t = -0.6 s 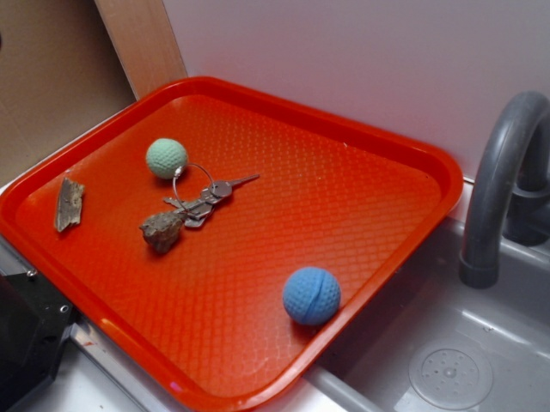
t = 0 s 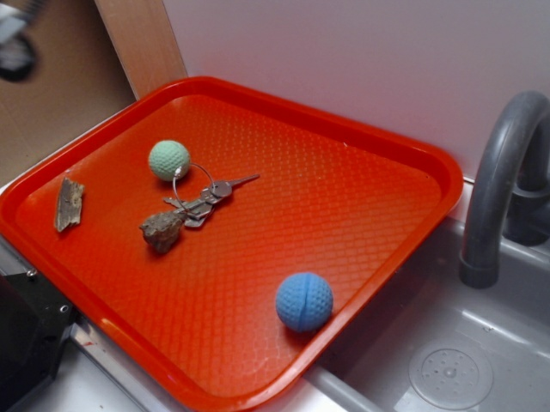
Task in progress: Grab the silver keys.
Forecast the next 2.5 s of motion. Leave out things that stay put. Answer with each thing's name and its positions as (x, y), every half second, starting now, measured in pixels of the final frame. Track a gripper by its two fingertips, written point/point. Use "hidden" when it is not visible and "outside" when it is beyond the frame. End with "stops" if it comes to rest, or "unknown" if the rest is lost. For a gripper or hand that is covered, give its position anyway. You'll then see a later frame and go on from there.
silver keys on a wire ring: (204, 197) (204, 197) (204, 197) (204, 197) (177, 161) (110, 68)
robot's right gripper: outside/(28, 70) (117, 126)/(173, 121) (163, 182)/(212, 178) (181, 185)/(219, 187) (169, 164)/(184, 168) (103, 42)/(112, 50)

